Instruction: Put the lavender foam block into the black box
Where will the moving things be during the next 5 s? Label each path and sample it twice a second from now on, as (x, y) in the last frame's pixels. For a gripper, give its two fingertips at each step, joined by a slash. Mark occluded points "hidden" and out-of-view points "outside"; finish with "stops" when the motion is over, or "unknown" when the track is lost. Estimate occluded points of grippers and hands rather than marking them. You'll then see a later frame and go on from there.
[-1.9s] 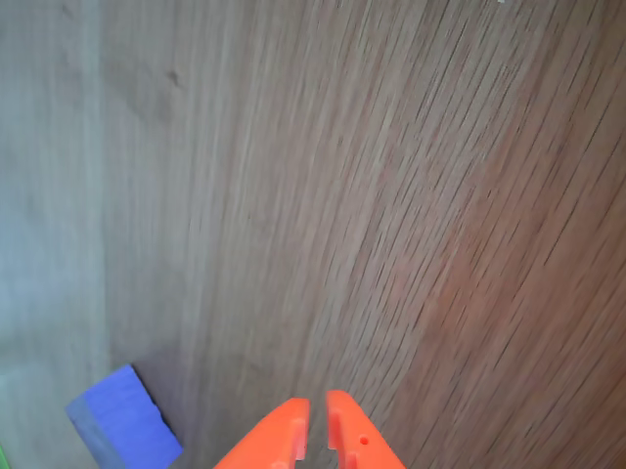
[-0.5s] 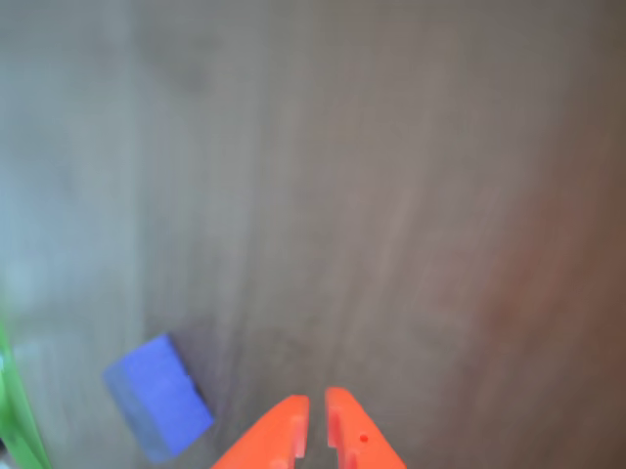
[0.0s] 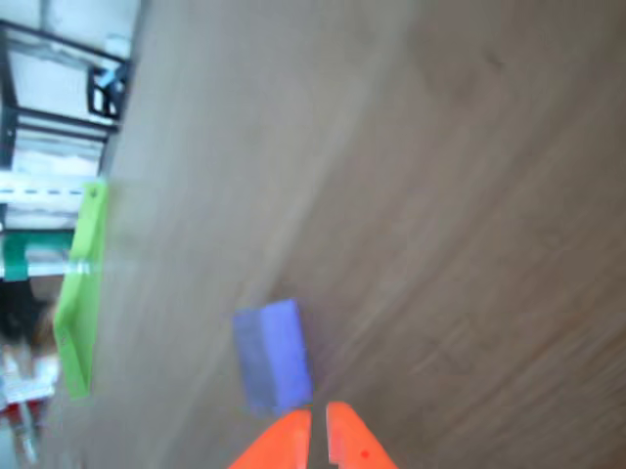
lavender foam block: (273, 357) (290, 328) (285, 325) (283, 318) (284, 308) (285, 298) (246, 331) (208, 365) (202, 385) (217, 396) (255, 401)
orange gripper: (306, 411)/(333, 404) (305, 406)/(332, 399) (238, 400)/(332, 397) (200, 398)/(333, 397) (182, 398)/(333, 397) (164, 399)/(333, 397) (139, 403)/(333, 398) (115, 408)/(333, 398) (105, 409)/(333, 399) (105, 409)/(334, 400) (167, 409)/(336, 400)

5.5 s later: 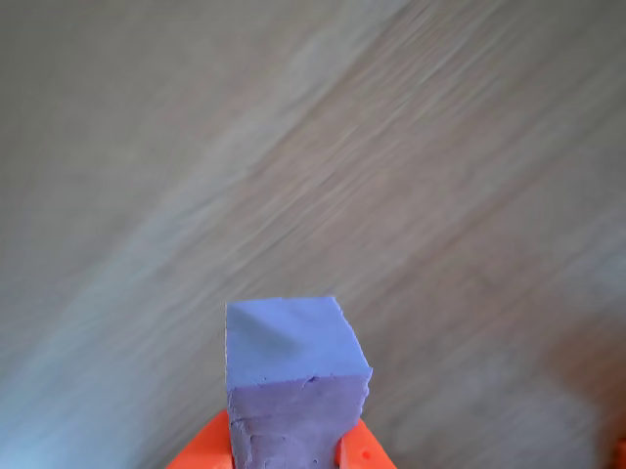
lavender foam block: (293, 406) (293, 402) (292, 397) (291, 393) (291, 391) (291, 388) hidden hidden hidden hidden hidden
orange gripper: (229, 408)/(338, 400) (229, 403)/(338, 395) (229, 398)/(338, 390) (229, 393)/(337, 385) (229, 391)/(337, 383) (229, 388)/(337, 381) (253, 390)/(336, 382) (282, 393)/(334, 385) (306, 396)/(334, 388) stops

